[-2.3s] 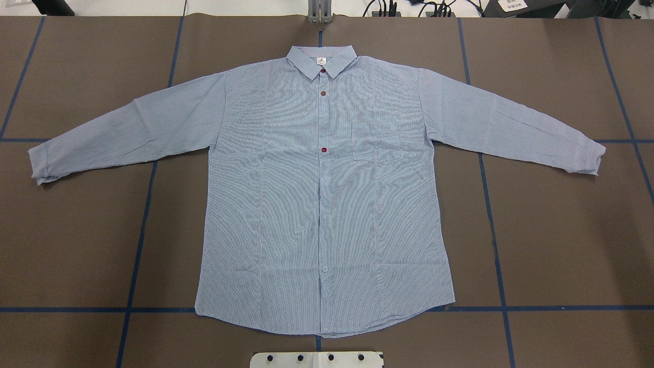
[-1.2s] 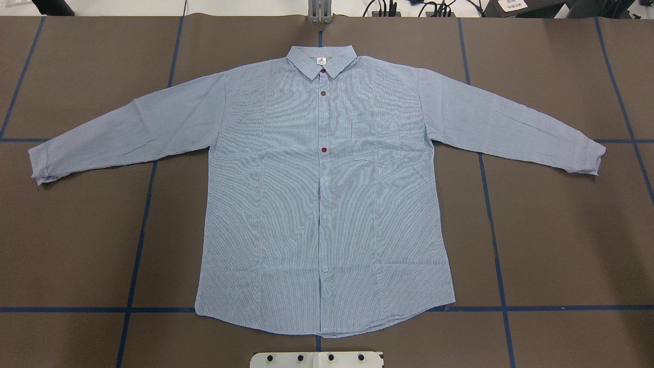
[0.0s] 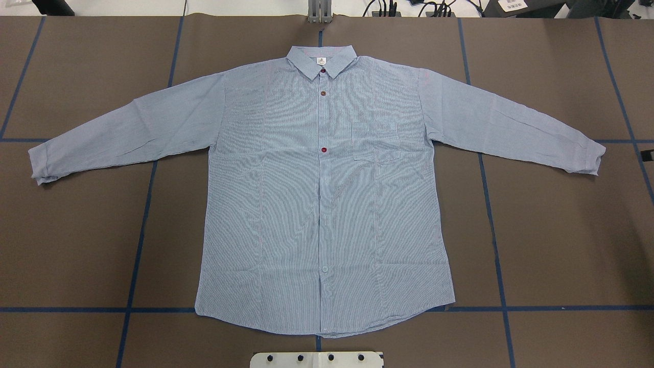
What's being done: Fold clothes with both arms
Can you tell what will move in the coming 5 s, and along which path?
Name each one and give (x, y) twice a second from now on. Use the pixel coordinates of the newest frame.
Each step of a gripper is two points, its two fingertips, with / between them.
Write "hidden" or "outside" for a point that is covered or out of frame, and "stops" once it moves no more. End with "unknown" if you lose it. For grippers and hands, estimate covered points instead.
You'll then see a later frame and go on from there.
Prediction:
light blue striped shirt: (322, 184) (322, 184) (322, 184) (322, 184) (321, 184) (319, 184) (310, 187) (305, 189) stops
robot's right gripper: (620, 156)/(653, 148) (586, 156)/(614, 157) (580, 157)/(601, 158) (581, 157)/(597, 158) (585, 154)/(585, 154) (549, 122)/(549, 122) (427, 88)/(427, 88) (329, 68)/(329, 68) (285, 85)/(285, 85) (254, 97)/(267, 101) (230, 87)/(268, 98)

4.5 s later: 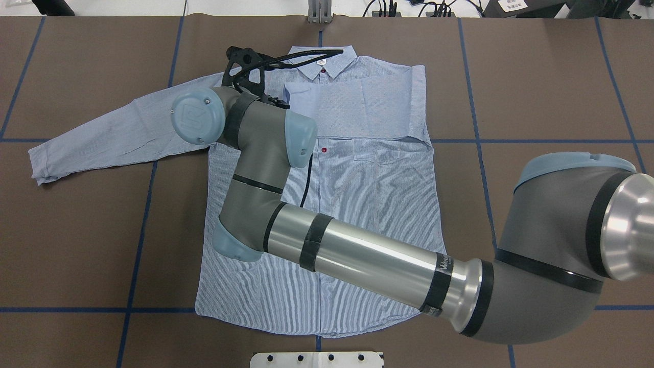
robot's left gripper: outside outside outside outside outside/(5, 145) (29, 175)/(54, 172) (34, 183)/(58, 180) (39, 182)/(62, 179) (41, 180)/(62, 178) (49, 176)/(57, 175) (43, 163)/(44, 163)
robot's right gripper: (255, 97)/(268, 101) (230, 87)/(268, 98) (273, 84)/(317, 91) (409, 81)/(458, 79) (557, 78)/(605, 67) (634, 80)/outside stops

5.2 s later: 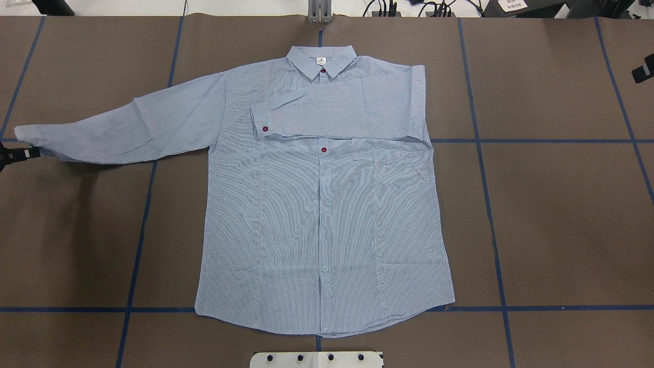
light blue striped shirt: (301, 190) (305, 191) (315, 195) (321, 198) stops
robot's left gripper: (40, 153)/(41, 153) (91, 109)/(92, 109) (236, 105)/(237, 105) (320, 97)/(321, 97) (362, 110)/(363, 110) (379, 130)/(392, 129) (389, 132)/(430, 129) (343, 148)/(385, 150) (231, 176)/(273, 185) (159, 223)/(200, 226) (167, 274)/(207, 272)
robot's right gripper: (637, 78)/outside (637, 78)/outside (637, 79)/outside (636, 79)/outside (636, 80)/outside (636, 80)/outside (629, 80)/outside (521, 107)/(567, 106) (426, 184)/(470, 189) (415, 249)/(459, 254) (420, 256)/(465, 261)

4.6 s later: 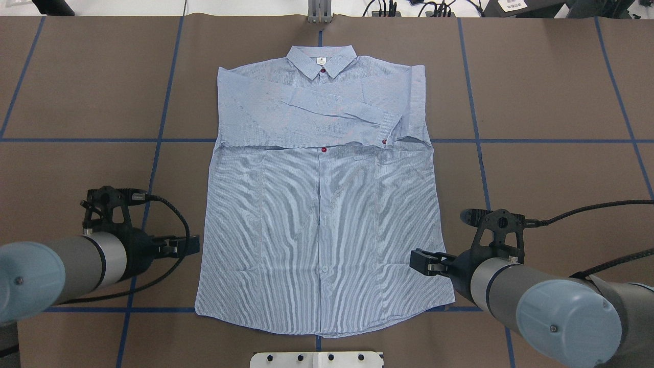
robot's left gripper: (158, 240)/(199, 241) (172, 278)/(210, 276) (190, 289)/(211, 288) (192, 298)/(212, 298) (193, 303)/(211, 303) (196, 303)/(209, 303) (195, 303)/(209, 303) (197, 303)/(207, 303) (202, 303)/(202, 303) (205, 302)/(206, 302) (212, 305)/(212, 305)
robot's right gripper: (418, 254)/(462, 259) (420, 256)/(465, 261) (420, 256)/(464, 261) (420, 257)/(465, 261) (420, 257)/(464, 261) (420, 257)/(465, 262) (419, 259)/(464, 263) (419, 259)/(464, 263) (425, 266)/(469, 270) (431, 287)/(474, 291) (442, 301)/(462, 304)

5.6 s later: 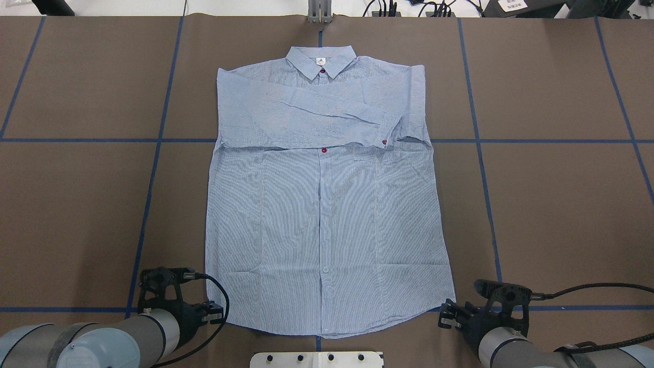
robot's left gripper: (213, 304)/(213, 304) (213, 305)/(213, 305) (213, 305)/(213, 305) (212, 305)/(213, 305) (212, 304)/(212, 304) (212, 305)/(213, 305) (213, 304)/(213, 304) (213, 304)/(214, 304) (212, 310)/(212, 310) (172, 337)/(173, 337) (193, 277)/(193, 277)
robot's right gripper: (448, 303)/(465, 305) (449, 302)/(465, 304) (449, 302)/(463, 304) (448, 302)/(459, 303) (446, 301)/(455, 302) (447, 297)/(456, 297) (439, 296)/(447, 297) (443, 293)/(444, 293) (441, 291)/(442, 292) (475, 297)/(477, 297) (461, 246)/(462, 247)

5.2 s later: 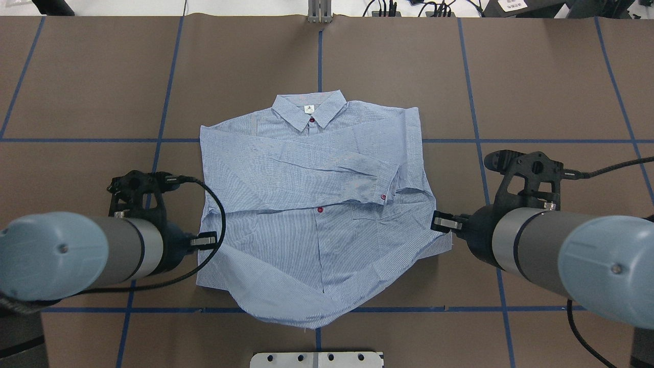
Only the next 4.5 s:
light blue striped shirt: (316, 204) (316, 186) (317, 174) (318, 171) stops
robot's left gripper: (202, 238)/(203, 238) (188, 171)/(189, 171) (196, 140)/(197, 140) (212, 132)/(213, 132) (206, 123)/(206, 123) (194, 114)/(214, 116) (176, 129)/(211, 135) (180, 198)/(215, 200) (191, 218)/(222, 219) (195, 224)/(223, 226)
robot's right gripper: (448, 220)/(449, 221) (436, 162)/(437, 162) (426, 124)/(427, 124) (409, 114)/(410, 115) (420, 104)/(421, 104) (417, 103)/(426, 103) (396, 99)/(431, 103) (399, 101)/(438, 105) stops

